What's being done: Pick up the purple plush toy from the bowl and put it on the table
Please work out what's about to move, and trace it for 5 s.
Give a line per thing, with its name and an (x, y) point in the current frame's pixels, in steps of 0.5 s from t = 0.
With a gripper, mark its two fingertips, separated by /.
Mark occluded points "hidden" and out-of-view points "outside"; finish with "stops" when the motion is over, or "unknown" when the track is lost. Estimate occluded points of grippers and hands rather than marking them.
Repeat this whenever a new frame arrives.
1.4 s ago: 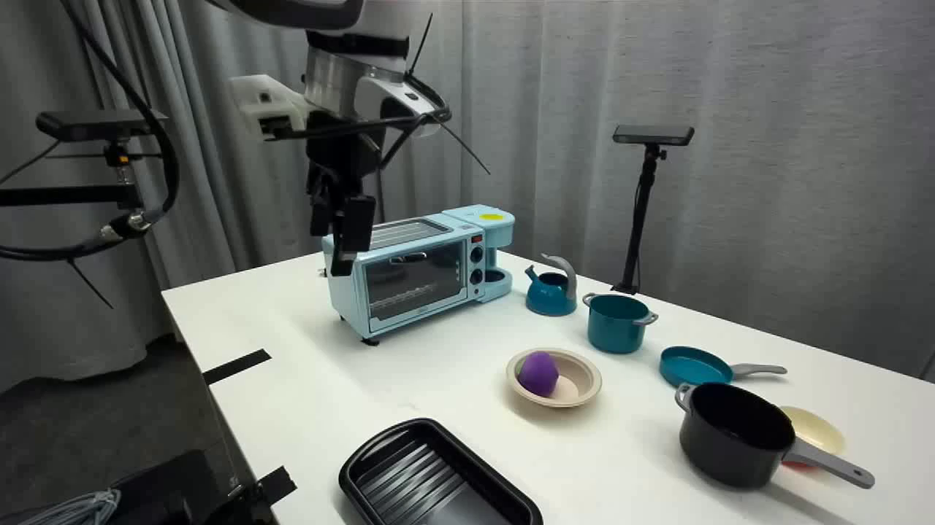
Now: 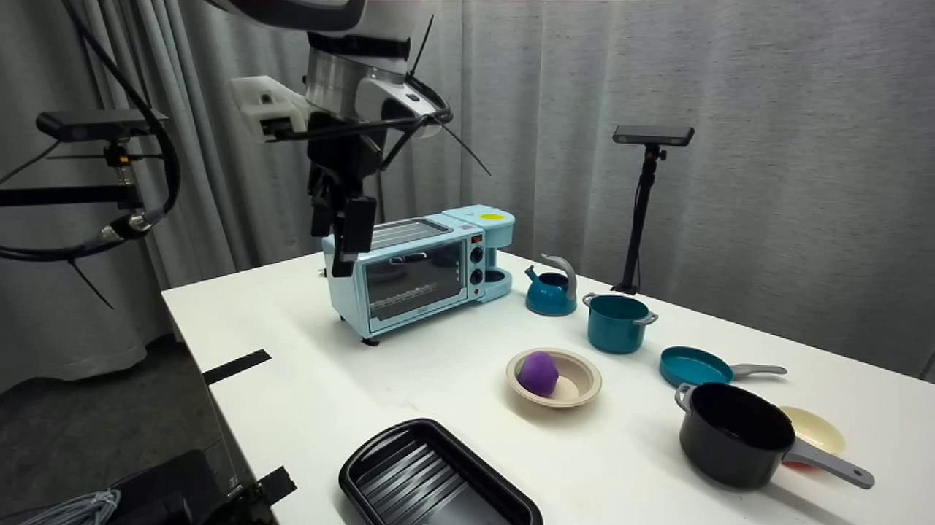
purple plush toy: (538, 373) (538, 373) (538, 373) (538, 373) (538, 373) (538, 373) (538, 373) (538, 373) (529, 362) (503, 351) (471, 360)
gripper: (342, 275)/(322, 238) (399, 263)/(373, 231) (493, 284)/(460, 258) (556, 313)/(517, 290) (559, 311)/(520, 289) (563, 319)/(527, 294) (566, 354)/(532, 327) (558, 379)/(534, 359) (544, 370)/(537, 364) (522, 339)/(517, 335) (467, 368)/(462, 364)

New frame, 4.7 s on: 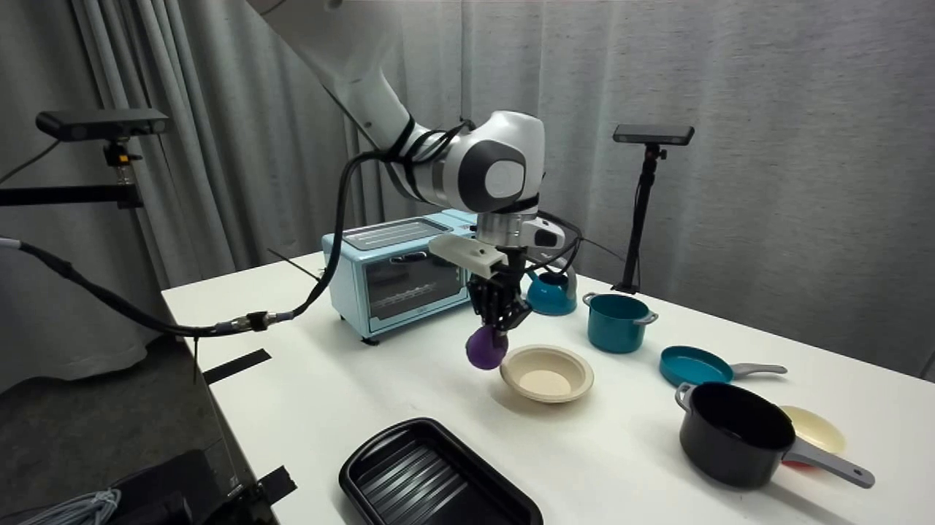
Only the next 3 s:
purple plush toy: (486, 347) (458, 372) (437, 387) (426, 389) stops
gripper: (497, 346)/(492, 343) (451, 383)/(446, 379) (448, 383)/(440, 378) (442, 404)/(411, 388) (432, 409)/(392, 394) (430, 398)/(388, 385) (429, 399)/(387, 385)

